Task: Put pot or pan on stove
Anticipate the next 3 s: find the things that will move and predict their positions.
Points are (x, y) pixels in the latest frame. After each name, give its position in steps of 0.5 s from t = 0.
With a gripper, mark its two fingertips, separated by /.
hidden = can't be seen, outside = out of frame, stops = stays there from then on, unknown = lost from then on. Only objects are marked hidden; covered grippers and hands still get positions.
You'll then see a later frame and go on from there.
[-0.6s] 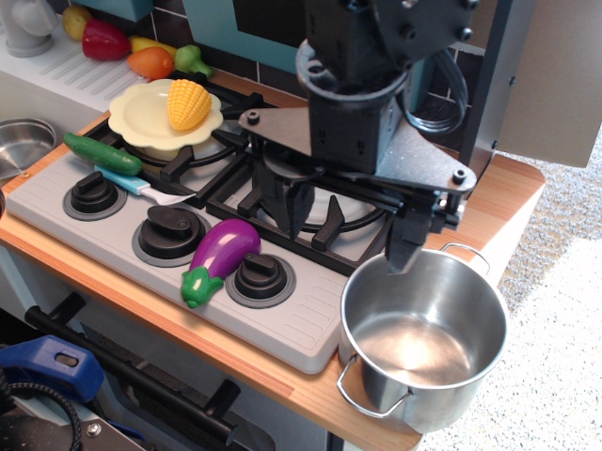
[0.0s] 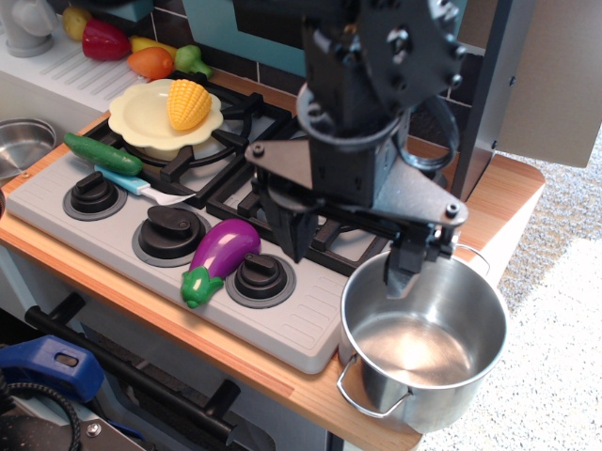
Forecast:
stainless steel pot: (422, 336) (422, 336) (422, 336) (425, 320) (402, 271) (373, 214) (344, 157)
black robot gripper: (296, 262)/(396, 297) (310, 292)/(386, 316) (324, 322)/(375, 335) (334, 308)/(355, 314) (320, 260)/(334, 264) (301, 203)/(313, 206) (281, 146)/(292, 148)

